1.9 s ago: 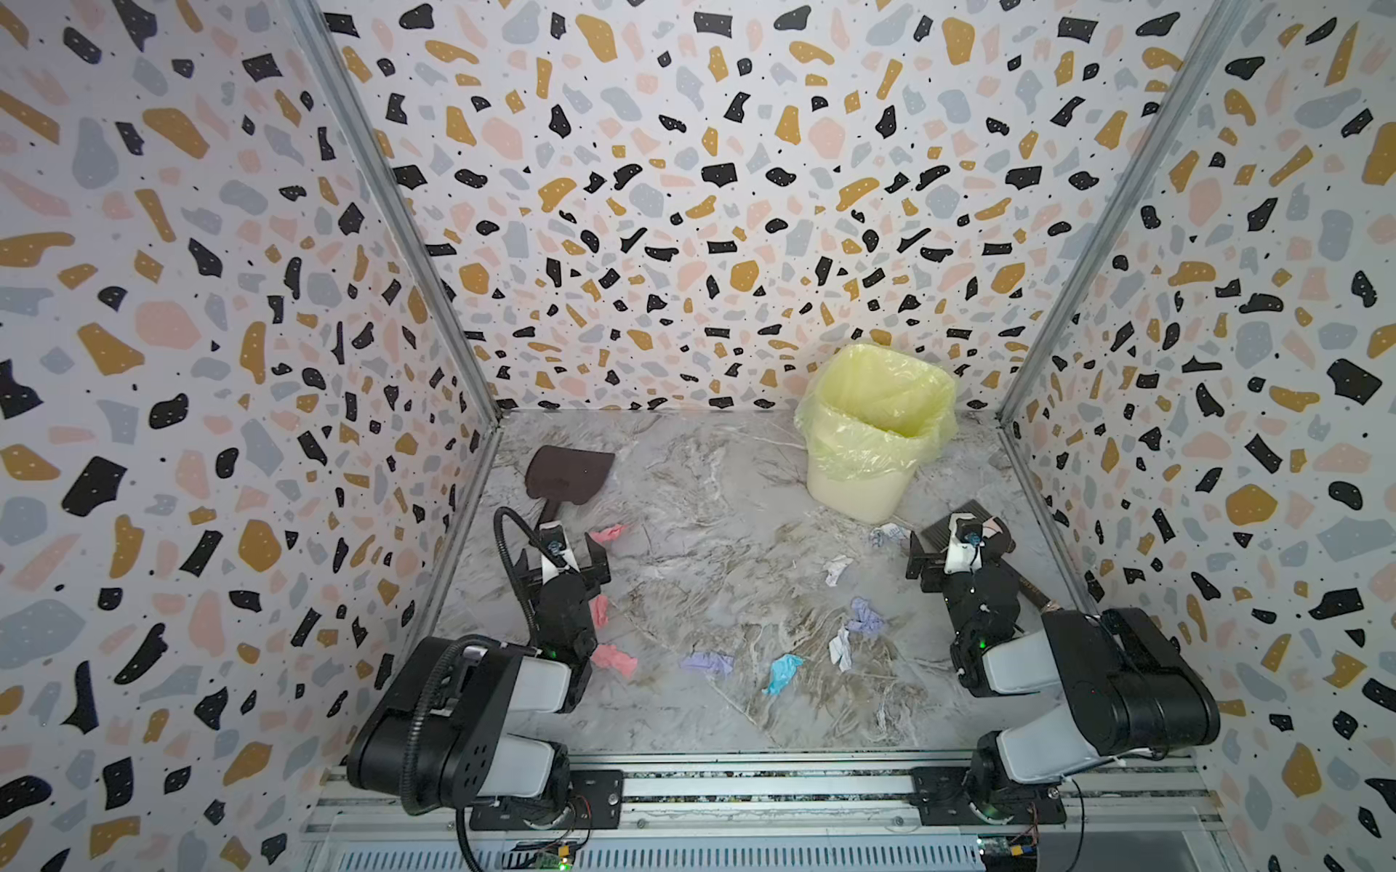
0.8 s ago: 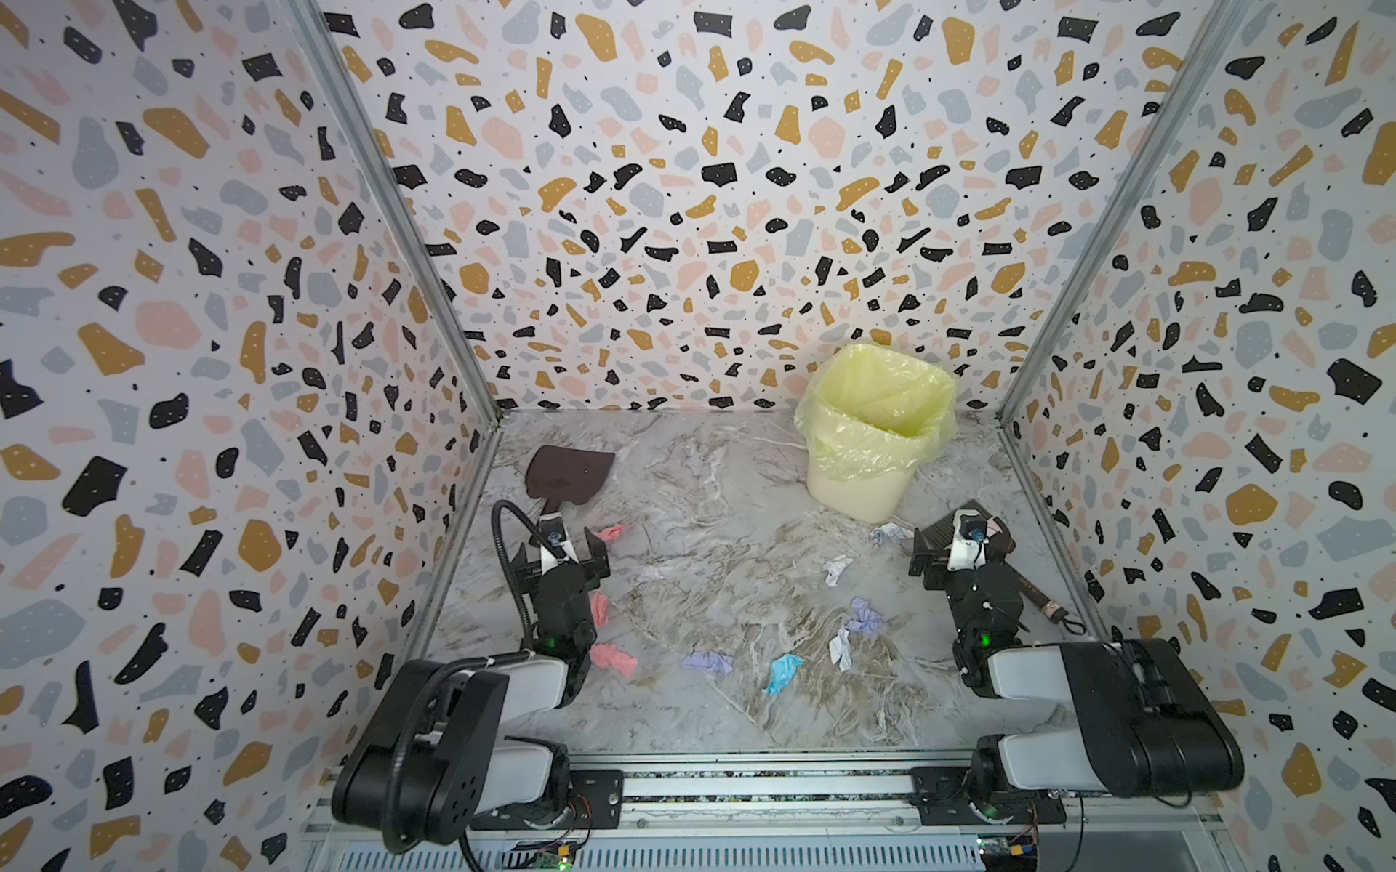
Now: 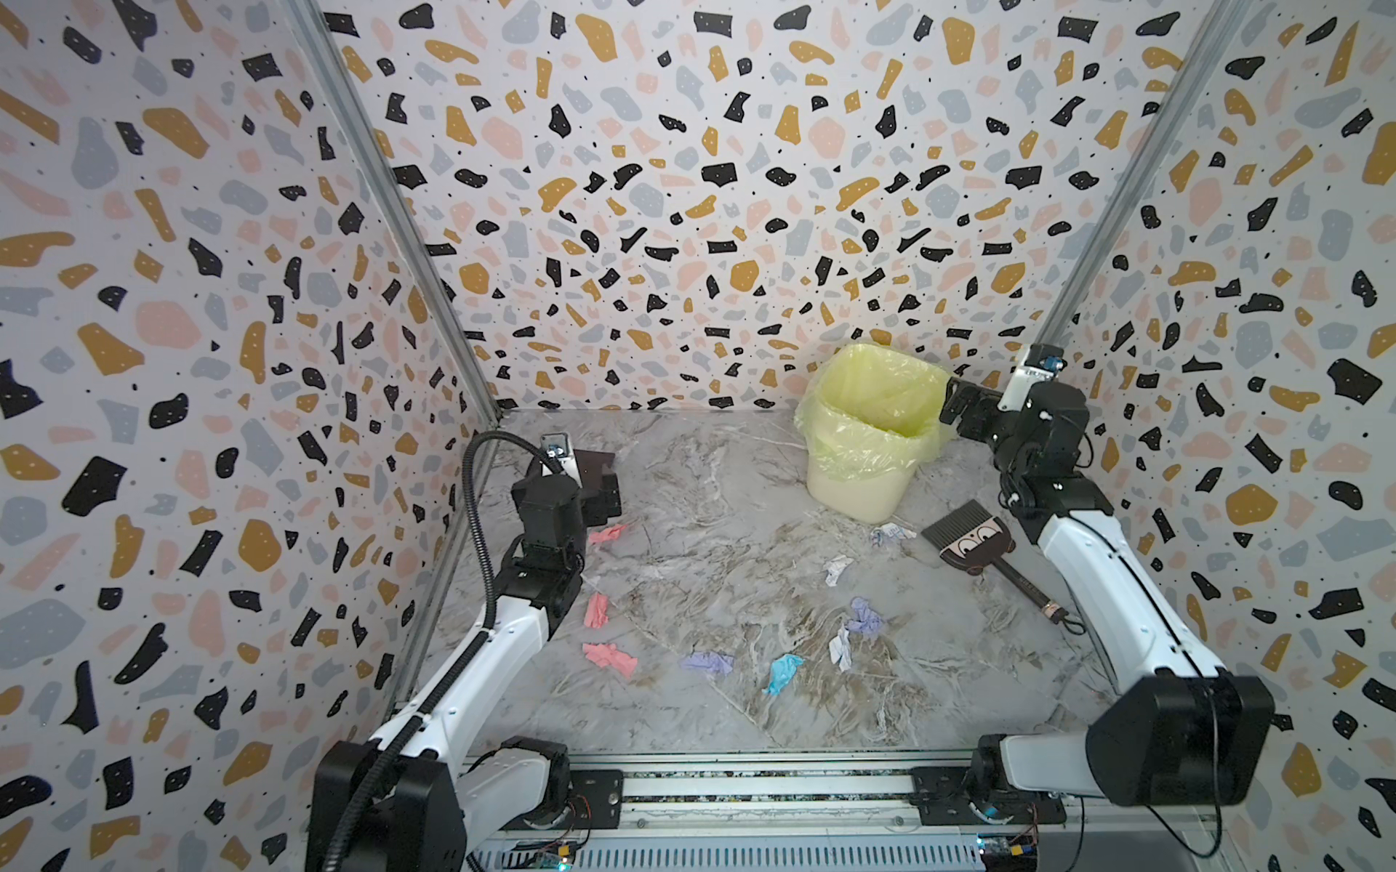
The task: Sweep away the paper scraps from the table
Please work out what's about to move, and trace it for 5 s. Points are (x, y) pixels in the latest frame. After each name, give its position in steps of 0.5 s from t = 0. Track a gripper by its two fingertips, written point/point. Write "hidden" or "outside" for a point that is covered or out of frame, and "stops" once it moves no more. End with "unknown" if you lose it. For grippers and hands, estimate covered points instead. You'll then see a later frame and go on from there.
bin with yellow liner: (875, 427) (875, 427) (872, 427) (827, 430) (769, 448) (712, 480) stops
robot's left gripper: (542, 475)/(603, 470) (551, 483)/(610, 477) (549, 487)/(609, 481) (545, 496)/(605, 492) (522, 503)/(584, 493) (504, 501)/(568, 485) (511, 489)/(576, 474) (527, 510)/(590, 498) (542, 521)/(604, 511) (551, 524)/(613, 518) (556, 525)/(617, 520)
robot's right gripper: (953, 381)/(1007, 397) (932, 385)/(965, 401) (916, 396)/(941, 407) (877, 406)/(896, 412) (807, 421)/(824, 421) (745, 451)/(761, 446) (758, 441)/(790, 437) (876, 439)/(923, 442) (1009, 529)/(1055, 556) (1034, 562)/(1073, 587) (1048, 589)/(1075, 606)

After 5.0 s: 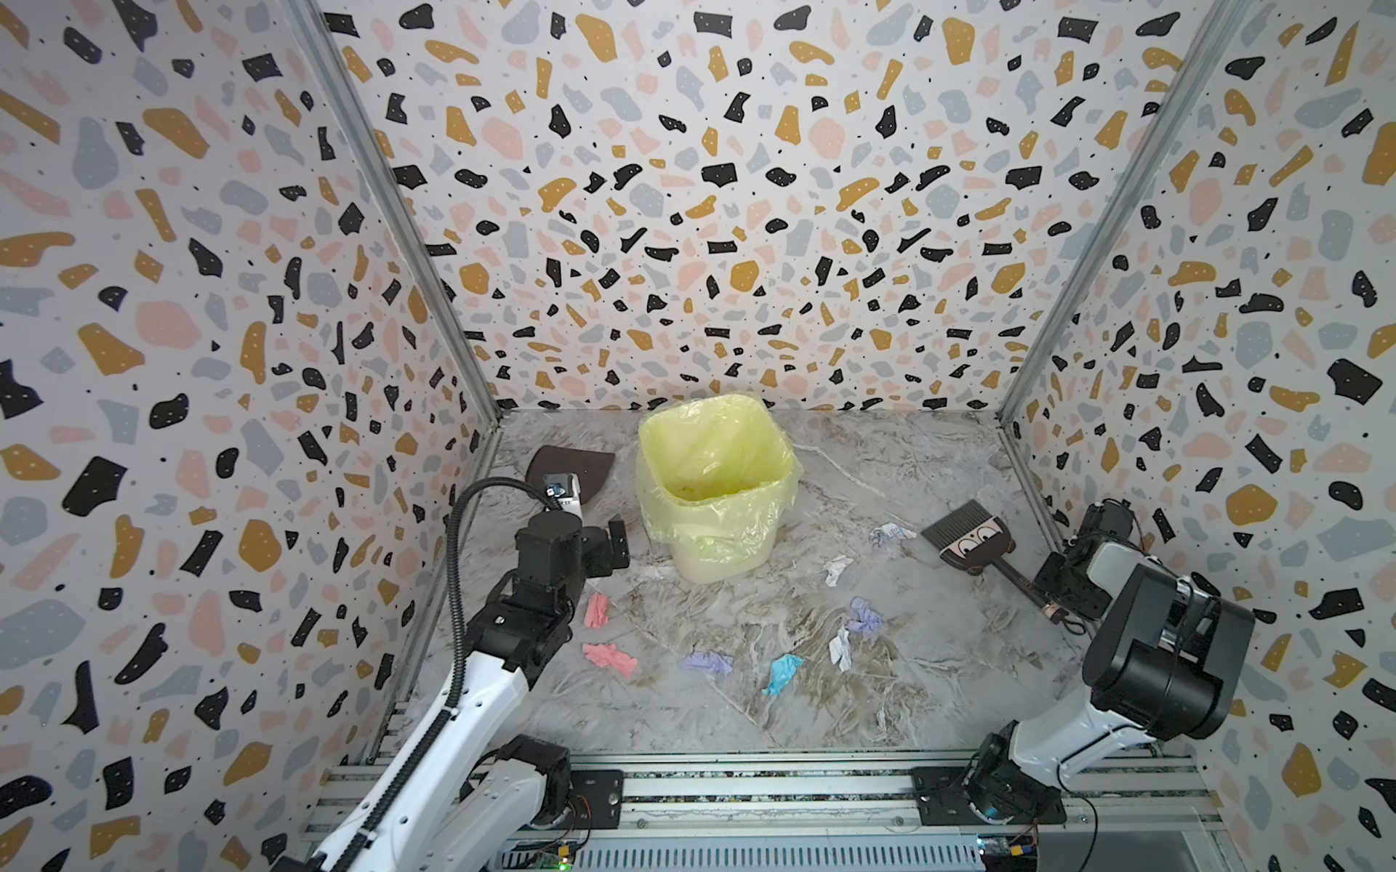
brown hand brush with cartoon eyes: (984, 549) (982, 554) (982, 556) (982, 557) (992, 557) (1011, 556) (1011, 549) (991, 511) (949, 447) (852, 399) (739, 386)
robot's left gripper: (556, 525)/(617, 520) (561, 527)/(621, 523) (559, 527)/(621, 523) (560, 527)/(622, 524) (560, 528)/(621, 524) (560, 530)/(621, 526) (558, 532)/(619, 527) (552, 515)/(615, 508) (572, 470)/(635, 467) (637, 428)/(692, 433) (672, 404)/(714, 405)
robot's right gripper: (1048, 589)/(1075, 606) (1041, 608)/(1069, 625) (1019, 598)/(1050, 616) (985, 586)/(1026, 605) (996, 597)/(1022, 611) (1001, 596)/(1012, 601) (998, 590)/(1010, 596) (989, 556)/(1001, 560) (947, 498)/(960, 500) (861, 456)/(874, 453) (774, 464)/(787, 456)

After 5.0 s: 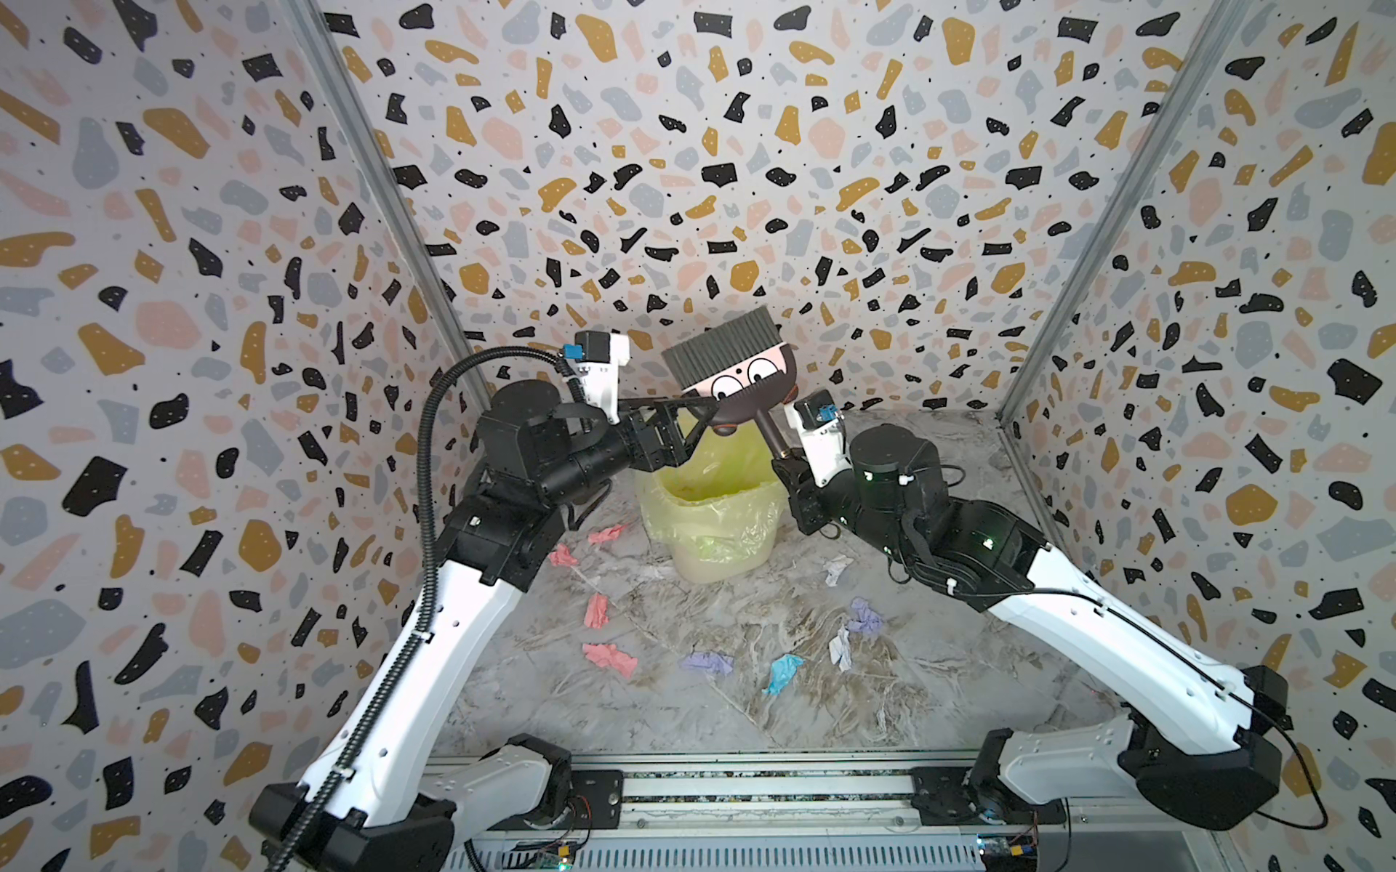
brown hand brush with cartoon eyes: (739, 386) (713, 389) (711, 381) (702, 343) (701, 334) (703, 339) (704, 340) (703, 341) (725, 334) (801, 329) (890, 332)
robot's left gripper: (672, 404)/(714, 405) (694, 389)/(708, 387) (697, 381)/(701, 379) (681, 336)/(682, 334) (686, 342)/(687, 339) (689, 350)/(690, 347) (689, 350)/(690, 348) (690, 351)/(691, 349) (682, 367)/(693, 358) (599, 383)/(638, 365) (535, 495)/(585, 479)
robot's right gripper: (774, 464)/(787, 456) (756, 472)/(770, 462) (782, 455)/(825, 435) (824, 453)/(840, 443) (809, 431)/(807, 418) (793, 428)/(790, 418) (791, 426)/(790, 420) (791, 425)/(790, 422) (805, 420)/(804, 418) (880, 401)/(880, 399) (954, 410)/(956, 410)

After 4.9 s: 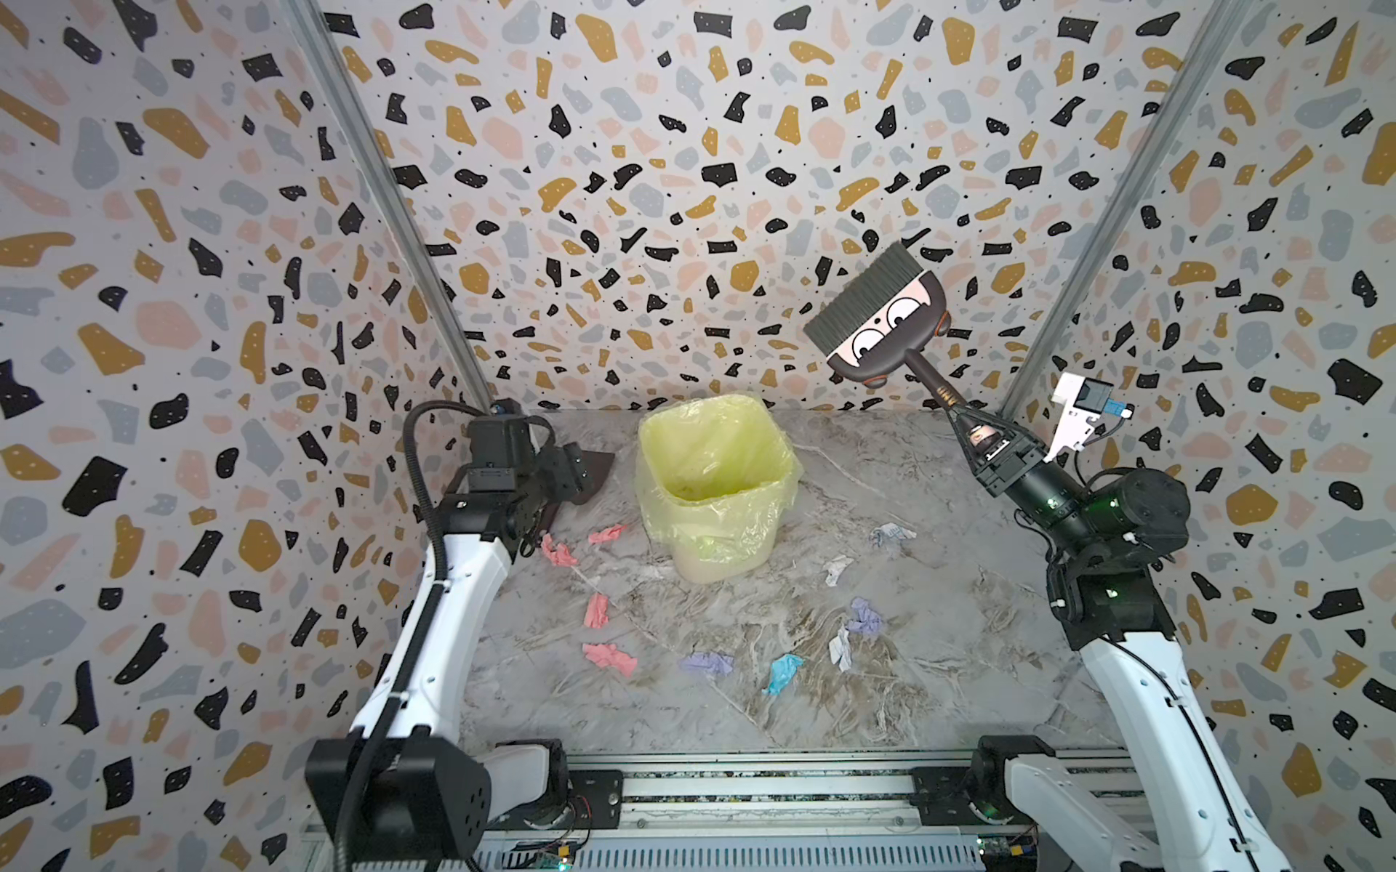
brown hand brush with cartoon eyes: (890, 329) (890, 351) (888, 356) (886, 360) (886, 362) (886, 362) (886, 362) (886, 362) (885, 365) (882, 376) (911, 377)
brown dustpan: (565, 480) (565, 480) (565, 480) (565, 480) (554, 478) (545, 477) (542, 477) (537, 475) (527, 461) (493, 408) (547, 320)
robot's left gripper: (535, 479)/(585, 461) (520, 530)/(563, 522) (532, 526)/(571, 520) (528, 527)/(563, 522) (534, 519)/(554, 515) (528, 520)/(550, 515) (527, 524)/(545, 520) (534, 523)/(547, 520) (530, 522)/(543, 519) (502, 472)/(517, 468) (544, 393)/(561, 393)
robot's right gripper: (951, 408)/(953, 408) (953, 422)/(956, 423) (949, 426)/(952, 427) (948, 426)/(951, 427) (948, 426)/(950, 427) (947, 426)/(950, 427) (947, 426)/(950, 427) (947, 426)/(950, 427) (946, 426)/(949, 427) (942, 434)/(945, 436) (965, 430)/(971, 432)

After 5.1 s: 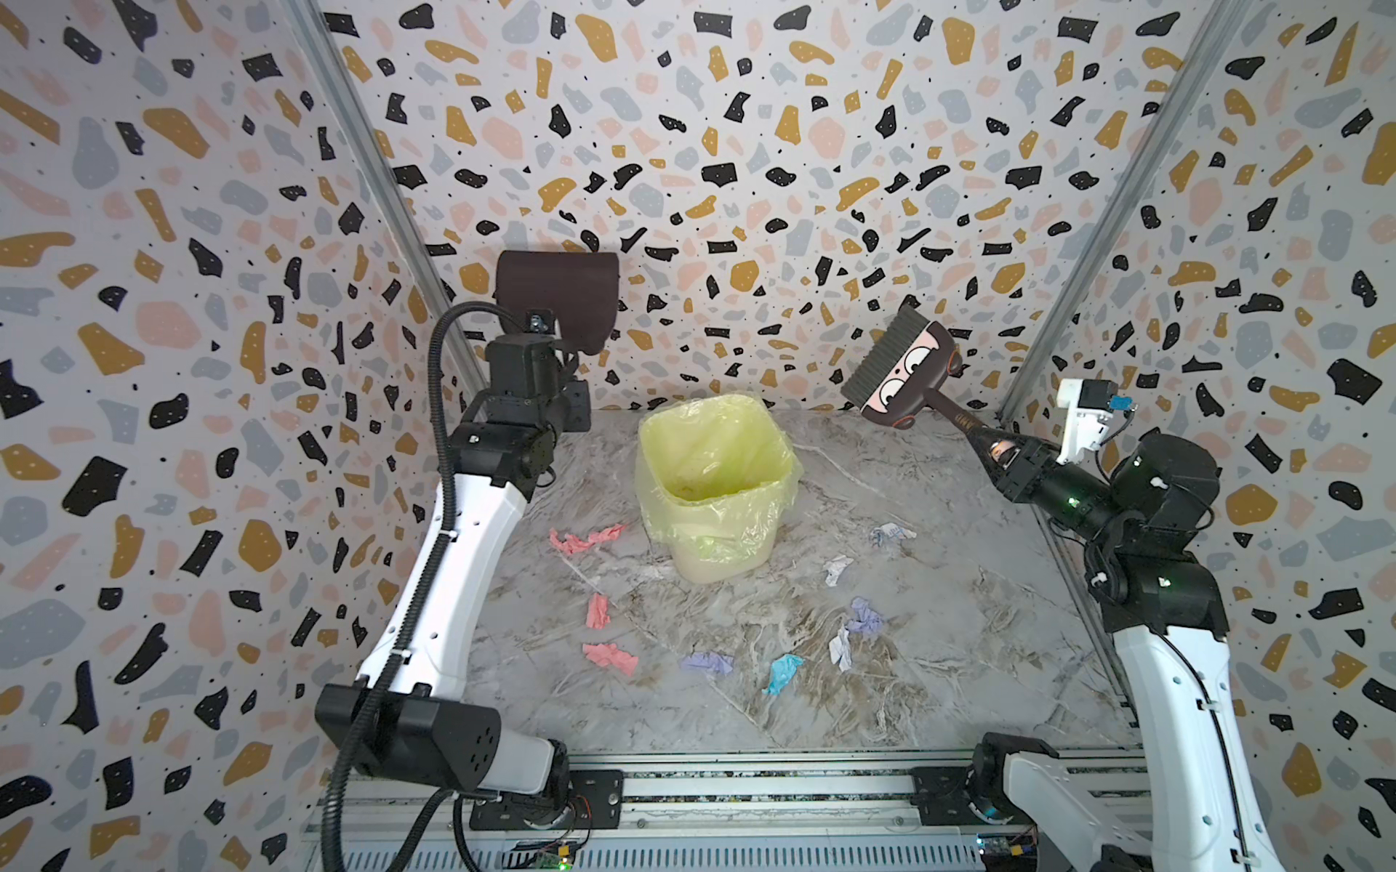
brown hand brush with cartoon eyes: (916, 377) (961, 400) (961, 450) (944, 505) (918, 540) (916, 552) (909, 561) (902, 571) (894, 580) (891, 585) (880, 592)
brown dustpan: (556, 307) (716, 332) (780, 474) (821, 611) (797, 663) stops
robot's left gripper: (554, 388)/(571, 388) (673, 406)/(690, 413) (741, 508)/(755, 519) (750, 646)/(761, 661) (726, 696)/(735, 711) (730, 688)/(738, 704) (729, 683)/(737, 699) stops
robot's right gripper: (970, 431)/(976, 433) (1005, 440)/(1015, 442) (1013, 485)/(1025, 488) (969, 523)/(982, 523) (941, 548)/(953, 547) (931, 562)/(944, 559) (926, 565)/(939, 563) (922, 568)/(935, 566) (908, 585)/(920, 582) (899, 598)/(911, 595) (889, 597)/(901, 592)

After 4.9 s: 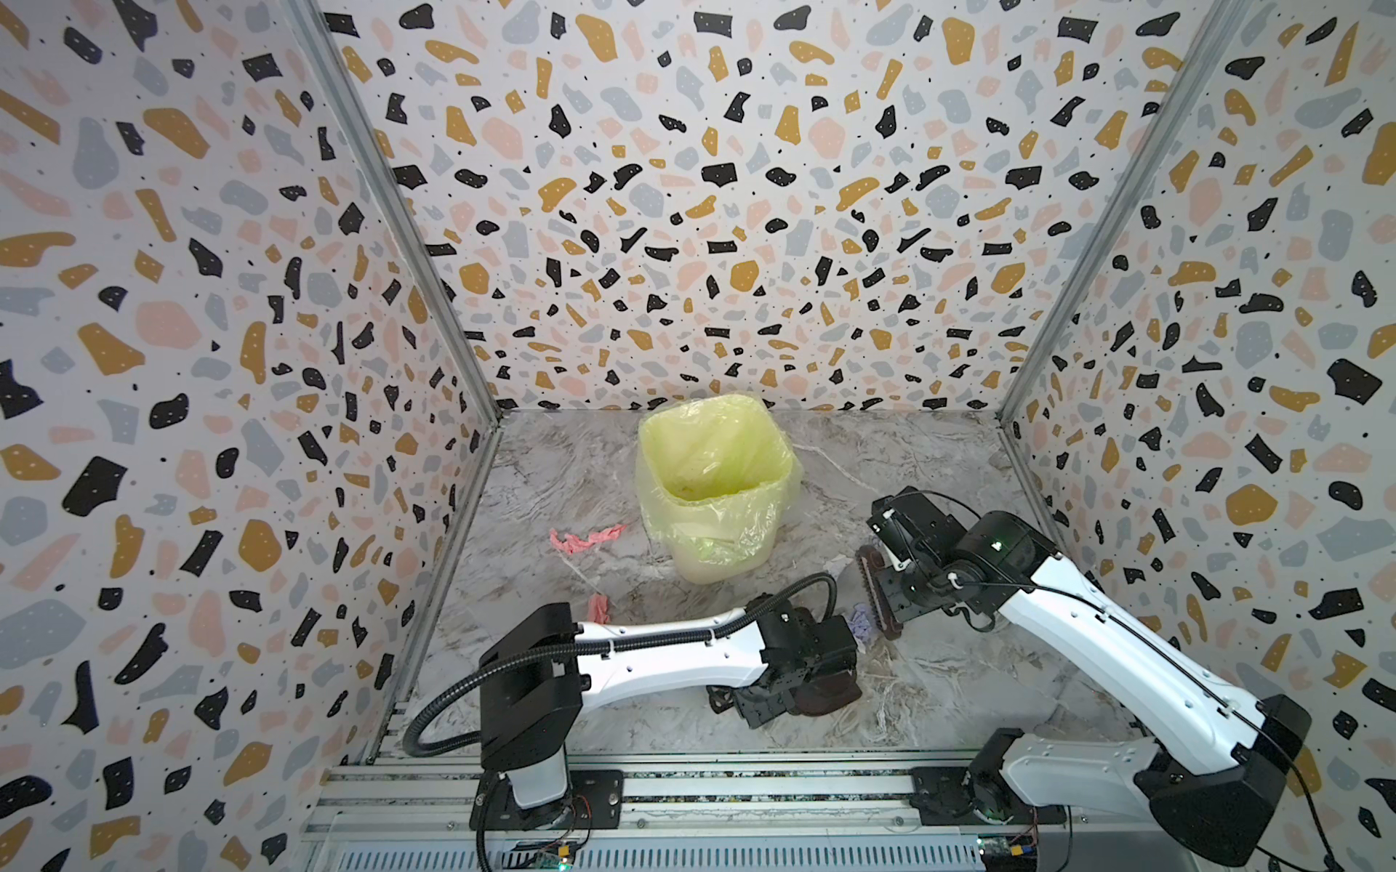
brown hand brush with cartoon eyes: (888, 589) (848, 607) (854, 576) (900, 537) (958, 513) (946, 523) (930, 521) (912, 523) (895, 530) (890, 537) (890, 543)
brown dustpan: (800, 665) (800, 661) (814, 640) (834, 607) (851, 569) (823, 525) (751, 480) (681, 452) (644, 436) (651, 432) (664, 428)
purple paper scrap: (857, 626) hidden (814, 593) (826, 575) (844, 539) (814, 493) (739, 455) (666, 429) (630, 416) hidden hidden
white paper scrap: hidden hidden hidden hidden (859, 575) (835, 529) (764, 483) hidden hidden hidden hidden
robot's left gripper: (740, 682)/(748, 698) (741, 682)/(749, 697) (749, 667)/(757, 682) (762, 642)/(772, 657) (775, 608)/(787, 623) (757, 567)/(771, 580) (693, 534)/(709, 544) (626, 518)/(644, 524) (595, 497)/(612, 503) (605, 485)/(619, 495) (615, 469)/(627, 480)
robot's right gripper: (894, 594)/(907, 590) (857, 618)/(867, 612) (869, 597)/(881, 591) (941, 543)/(955, 541) (976, 546)/(991, 546) (970, 555)/(984, 557) (960, 549)/(972, 551) (941, 554)/(953, 555) (929, 548)/(939, 549) stops

